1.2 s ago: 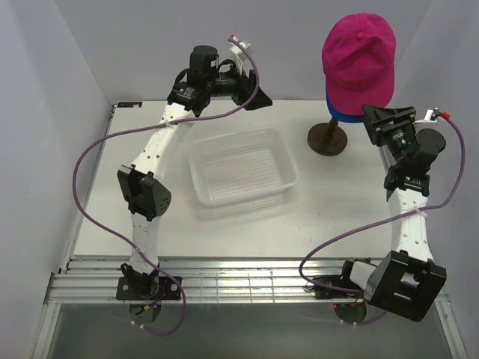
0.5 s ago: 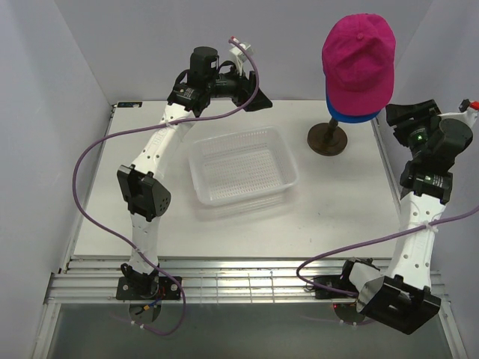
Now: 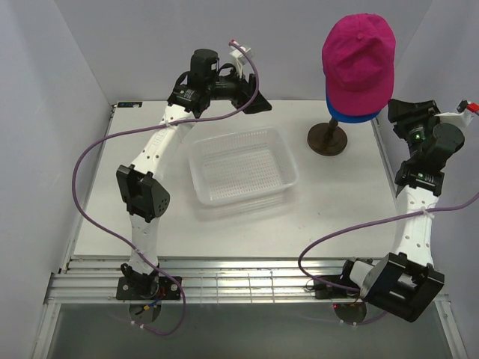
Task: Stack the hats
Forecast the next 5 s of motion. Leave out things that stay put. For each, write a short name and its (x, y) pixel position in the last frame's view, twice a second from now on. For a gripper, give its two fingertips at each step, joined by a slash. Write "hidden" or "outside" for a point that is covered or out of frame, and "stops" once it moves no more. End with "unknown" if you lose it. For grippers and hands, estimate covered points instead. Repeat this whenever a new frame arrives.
robot's left gripper: (262, 99)/(272, 107) (260, 104)/(271, 111) (250, 110)/(262, 118) (239, 110)/(252, 118) (239, 110)/(252, 118) stops
robot's right gripper: (392, 100)/(398, 108) (397, 108)/(402, 113) (393, 106)/(394, 110) (392, 107)/(393, 110) (390, 112)/(389, 117) (385, 101)/(384, 106) (384, 99)/(384, 101) (385, 103)/(385, 104) (385, 108)/(385, 108) (385, 106)/(382, 114) (388, 112)/(391, 120)

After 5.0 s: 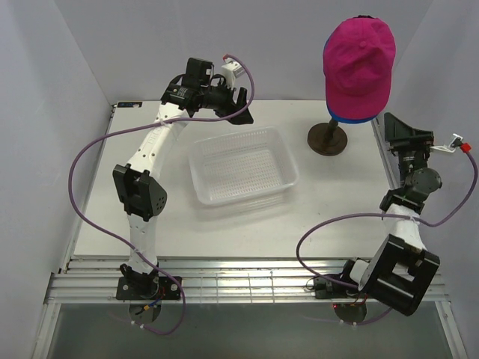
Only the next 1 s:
robot's left gripper: (240, 113)/(253, 121) (224, 123)/(239, 131) (178, 162)/(196, 168)
robot's right gripper: (388, 113)/(392, 121) (384, 140)/(402, 155) (352, 186)/(371, 200)

